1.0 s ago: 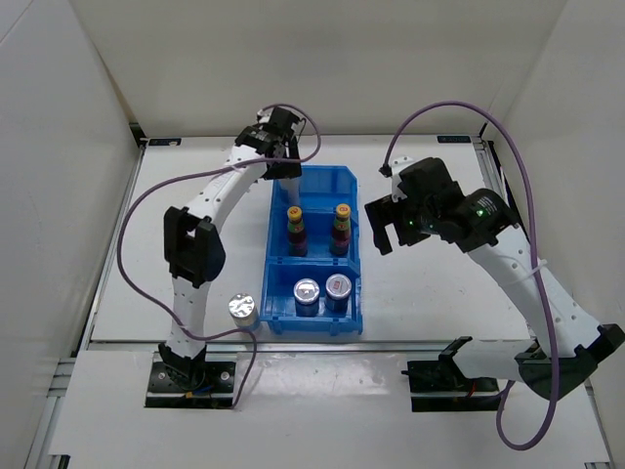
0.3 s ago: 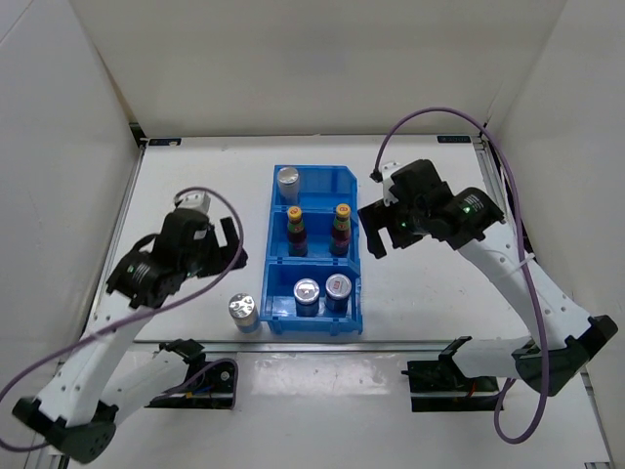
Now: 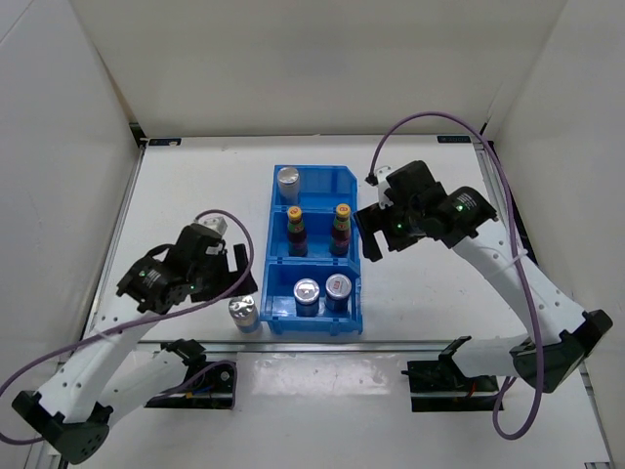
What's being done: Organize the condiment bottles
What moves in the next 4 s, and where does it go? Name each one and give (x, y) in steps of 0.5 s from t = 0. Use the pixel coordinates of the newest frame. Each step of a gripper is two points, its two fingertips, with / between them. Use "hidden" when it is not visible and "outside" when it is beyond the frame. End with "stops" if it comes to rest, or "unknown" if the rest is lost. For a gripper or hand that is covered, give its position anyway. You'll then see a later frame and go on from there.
silver-lidded shaker jar: (244, 313) (244, 313) (264, 196) (284, 156) (313, 171) (320, 190) (325, 190) stops
robot's left gripper: (222, 293)/(255, 288) (232, 310)/(257, 306) (247, 184)/(275, 181) (278, 152)/(303, 151) (303, 166)/(326, 168) (310, 188)/(333, 190) (305, 187)/(334, 188) (212, 139)/(252, 140) (171, 244)/(209, 240)
robot's right gripper: (365, 253)/(398, 237) (364, 255)/(396, 239) (369, 259)/(402, 243) (377, 256)/(411, 240) (384, 259)/(418, 242) (387, 261)/(421, 245) (389, 261)/(424, 247) (407, 245)/(448, 239) (419, 248)/(460, 242)

